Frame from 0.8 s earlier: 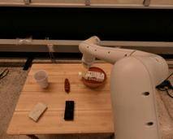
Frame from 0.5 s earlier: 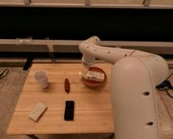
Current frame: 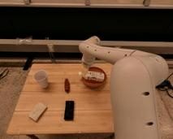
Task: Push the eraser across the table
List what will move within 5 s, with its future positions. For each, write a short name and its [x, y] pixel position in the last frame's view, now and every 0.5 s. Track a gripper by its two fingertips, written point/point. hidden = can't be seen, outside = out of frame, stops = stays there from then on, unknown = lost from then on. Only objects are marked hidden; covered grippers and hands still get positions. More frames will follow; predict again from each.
robot's right gripper: [83, 76]/[90, 63] [83, 76]/[90, 63] [83, 76]/[90, 63] [83, 76]/[90, 63] [80, 78]/[86, 63] [74, 92]/[77, 74] [71, 105]/[70, 87] [68, 107]/[66, 90] [73, 112]/[71, 96] [74, 115]/[71, 99] [73, 116]/[70, 100]

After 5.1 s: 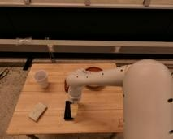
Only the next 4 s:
black eraser: [69, 110] [69, 110] [69, 110] [70, 112] [71, 117] [74, 125] [75, 130] hidden hidden
robot's right gripper: [73, 116]/[70, 100] [73, 116]/[70, 100] [72, 116]/[68, 100] [71, 119]/[67, 104] [71, 120]/[67, 105] [73, 132]/[67, 114] outside/[71, 121] outside/[73, 123] outside/[74, 127]

